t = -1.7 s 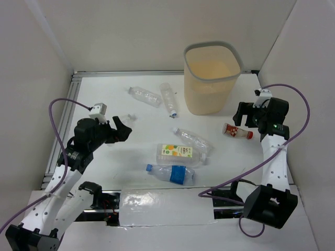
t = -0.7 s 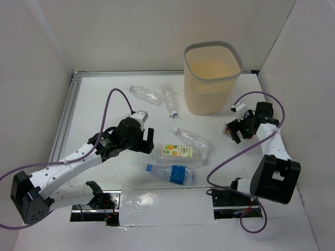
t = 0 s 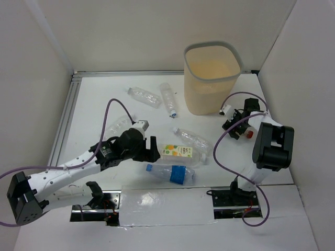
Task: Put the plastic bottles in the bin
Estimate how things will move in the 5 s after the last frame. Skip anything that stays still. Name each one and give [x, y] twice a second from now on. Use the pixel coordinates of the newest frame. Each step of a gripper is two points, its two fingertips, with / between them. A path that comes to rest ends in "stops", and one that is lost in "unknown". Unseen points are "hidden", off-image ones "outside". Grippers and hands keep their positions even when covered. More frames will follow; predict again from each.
small bottle with red cap: [238, 130] [213, 96] [188, 62] hidden hidden hidden hidden hidden hidden hidden hidden
bottle with blue label and cap: [172, 174] [172, 174] [172, 174] [172, 174] [172, 174] [176, 174] [176, 173] [176, 173] [177, 175] [170, 159] [166, 99]
robot's left gripper: [143, 153]/[159, 156] [141, 160]/[156, 155] [139, 169]/[153, 158] [141, 177]/[152, 163] [148, 179]/[158, 165] [150, 179]/[159, 166] [144, 169]/[154, 157] [120, 153]/[135, 145] [112, 149]/[129, 143] [109, 140]/[124, 137] [111, 136]/[125, 134]
robot's right gripper: [231, 136]/[238, 127] [223, 139]/[223, 129] [179, 85]/[181, 72] [192, 62]/[205, 49] [201, 82]/[210, 66] [199, 119]/[203, 102] [196, 169]/[190, 152] [186, 181]/[179, 165] [181, 182]/[177, 166] [180, 181]/[176, 173] [170, 102]/[172, 94]

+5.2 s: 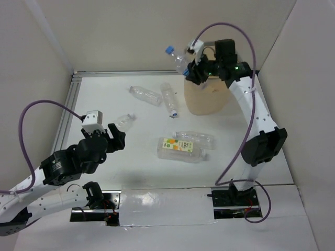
bottle with blue label and cap: [185, 67] [208, 50] [216, 45] hidden hidden hidden hidden hidden hidden hidden hidden
clear plastic bottle: [118, 128] [118, 128] [118, 128] [118, 128] [118, 128] [119, 129] [124, 126] [143, 105] [181, 73] [203, 58] [208, 82]
beige bin with grey rim: [211, 78] [215, 74] [217, 73] [216, 75] [211, 81] stops
robot's left gripper: [108, 134]/[125, 133] [108, 123]/[127, 123] [107, 114]/[125, 115] [108, 119]/[125, 123] [109, 118]/[125, 122] [110, 123]/[125, 128] [115, 126]/[121, 129] [144, 99]/[152, 102] [192, 62]/[201, 65] [199, 54]/[213, 55] [187, 52]/[205, 54]
robot's right gripper: [186, 78]/[190, 71] [209, 54]/[214, 50] [210, 55]/[216, 52] [204, 67]/[215, 60] [191, 81]/[198, 72] [199, 75]/[208, 67] [218, 57]/[226, 47] [213, 112]/[219, 95] [212, 127]/[212, 127] [211, 140]/[213, 128] [195, 155]/[192, 140]

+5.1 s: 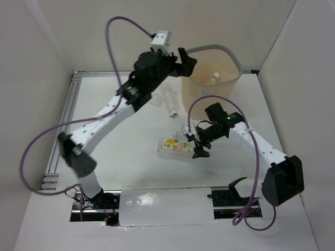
large bottle with fruit label: [181, 150] [180, 150] [179, 151] [172, 119] [186, 57] [206, 77] [210, 82] stops
clear plastic bottle: [194, 139] [194, 139] [194, 139] [194, 139] [194, 139] [194, 139] [194, 139] [194, 139] [193, 139] [187, 143] [176, 115]
robot's left gripper: [178, 57]/[196, 59] [124, 126]/[140, 127] [119, 138]/[136, 136] [118, 135]/[133, 130] [124, 127]/[138, 122] [160, 138]/[172, 131] [185, 143]/[194, 128] [189, 145]/[197, 131] [185, 144]/[193, 130] [184, 142]/[189, 132] [166, 117]/[175, 109]
robot's right gripper: [192, 157]/[188, 141] [184, 155]/[182, 138] [182, 158]/[181, 143] [168, 124]/[167, 106] [177, 68]/[188, 52] [200, 62]/[215, 49] [217, 92]/[219, 89] [219, 106]/[221, 104] [218, 112]/[221, 106] [217, 115]/[220, 109] [217, 126]/[217, 126]

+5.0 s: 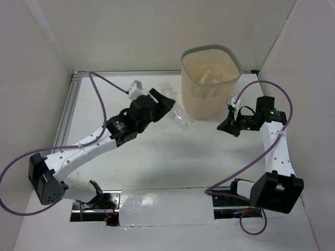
clear plastic bottle: [175, 112] [181, 83] [194, 68] [200, 75] [201, 77] [201, 76] [201, 76] [201, 76] [204, 79] hidden [210, 83]
clear bottle with blue-white cap: [169, 99] [169, 99] [169, 99] [169, 99] [169, 99] [168, 100] [167, 100] [166, 100] [163, 97] [165, 65] [201, 46]
clear plastic bottle: [145, 96] [145, 96] [145, 96] [145, 96] [145, 96] [145, 96] [145, 96] [143, 97] [137, 100] stops
robot's left gripper: [164, 108]/[173, 100] [180, 57]/[188, 49] [190, 56]/[201, 46] [186, 51]/[200, 42] [110, 89]/[124, 82] [97, 134]/[111, 126] [102, 139]/[117, 131] [106, 140]/[120, 132] [111, 143]/[125, 134] [116, 135]/[132, 128] [112, 108]/[129, 104]
robot's right gripper: [217, 128]/[217, 128] [217, 140]/[217, 140] [215, 145]/[219, 134] [202, 143]/[205, 130] [169, 132]/[174, 119] [155, 114]/[165, 105] [164, 103]/[175, 96] [165, 106]/[174, 100] [162, 108]/[169, 100] [154, 89]/[161, 78] [198, 51]/[210, 43]

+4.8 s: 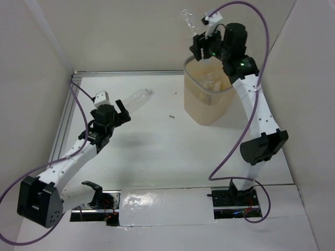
large bottle with fruit label: [210, 87] [210, 87] [210, 87] [210, 87] [213, 88] [223, 92] [230, 96] [233, 92] [219, 91] stops
clear plastic bottle: [210, 83] [210, 83] [210, 83] [210, 83] [212, 84] [219, 92] [221, 103] [229, 106] [221, 95] stops
clear bottle with blue-white cap: [197, 35] [212, 71] [212, 78] [212, 83] [215, 84] [222, 93] [227, 107] [237, 111] [229, 99] stops
clear plastic bottle: [137, 100] [136, 100] [135, 99] [134, 98] [141, 96] [168, 69] [194, 63] [201, 74] [197, 79] [196, 77] [200, 66]
beige bin with grey rim: [213, 86] [213, 86] [213, 86] [213, 86] [215, 86] [229, 92] [235, 100] [237, 96] [224, 90] stops
robot's left gripper: [111, 117]/[127, 111] [121, 94]/[137, 90] [130, 83]/[144, 88] [126, 90]/[138, 99] [134, 99]/[141, 104] [165, 65]/[174, 73] [196, 69]/[204, 76] [198, 78]/[206, 84] [195, 85]/[202, 91] [192, 81]/[200, 88] [197, 72]/[204, 79]
robot's right gripper: [189, 48]/[201, 40] [206, 64]/[222, 55] [229, 75]/[235, 71] [230, 85]/[236, 81] [220, 94]/[230, 83] [225, 110]/[225, 110] [229, 107]/[229, 107] [240, 90]/[240, 90] [238, 81]/[238, 81] [233, 79]/[234, 79] [225, 70]/[232, 65]

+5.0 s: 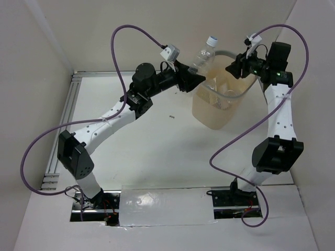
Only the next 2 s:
clear plastic bottle: [201, 65] [212, 54] [220, 65] [223, 83] [224, 84]
robot's left gripper: [197, 70]/[205, 77] [213, 56]/[219, 60] [215, 59]/[224, 64] [204, 55]/[214, 61] unknown
robot's right gripper: [226, 68]/[231, 64] [244, 70]/[244, 70] [239, 94]/[249, 87] [232, 100]/[252, 88] unknown

